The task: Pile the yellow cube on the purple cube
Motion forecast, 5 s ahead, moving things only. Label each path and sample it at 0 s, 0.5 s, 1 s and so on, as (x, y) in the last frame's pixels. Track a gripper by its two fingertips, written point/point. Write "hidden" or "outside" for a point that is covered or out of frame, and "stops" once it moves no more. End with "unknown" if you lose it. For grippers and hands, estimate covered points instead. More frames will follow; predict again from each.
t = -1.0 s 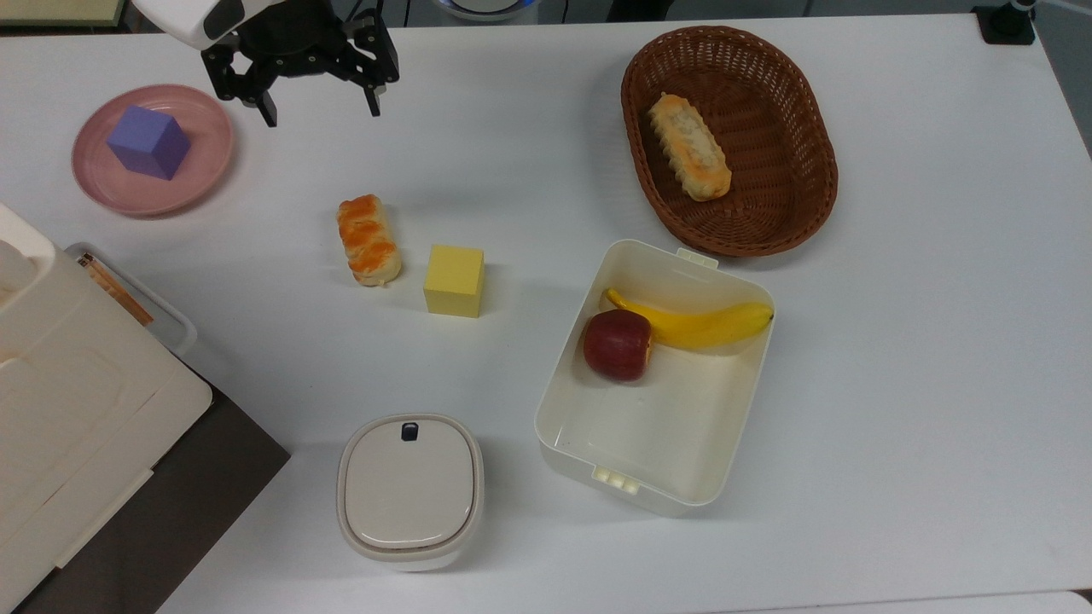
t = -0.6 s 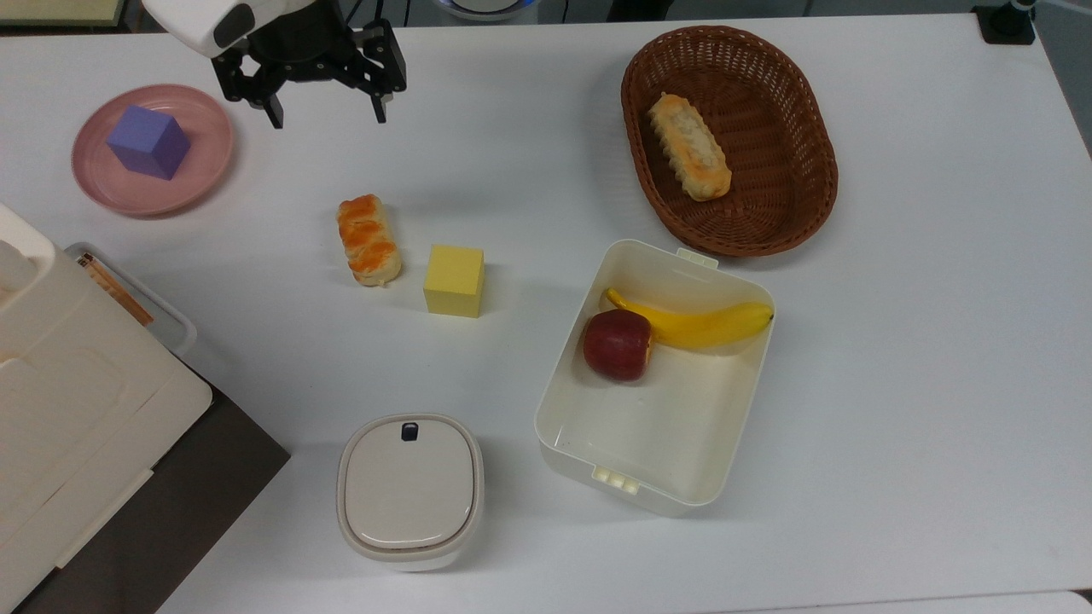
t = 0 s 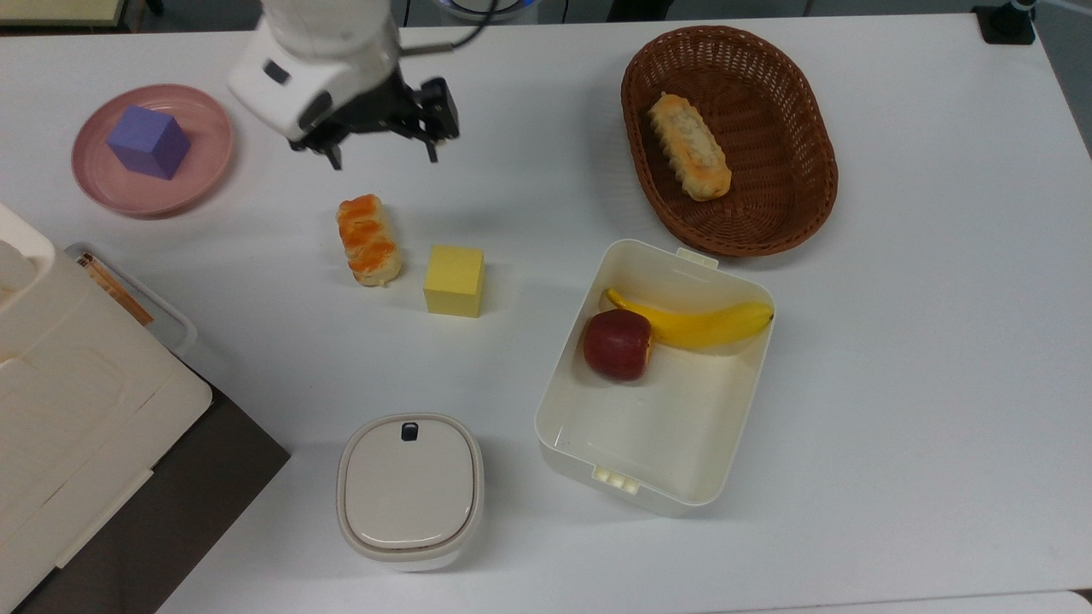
yellow cube: (454, 280) (454, 280) (454, 280) (454, 280) (434, 269) (316, 187) (162, 97) (103, 73) (110, 96) (122, 109) (125, 111)
gripper: (340, 160)/(427, 153) (414, 224)/(493, 227) (428, 253)/(503, 260) (420, 257)/(493, 264) (430, 270)/(473, 274) (292, 164)/(342, 170) (123, 74)/(172, 79) (72, 38)/(116, 38) (86, 87)/(128, 86) (70, 90)/(145, 87) (58, 84)/(138, 81)

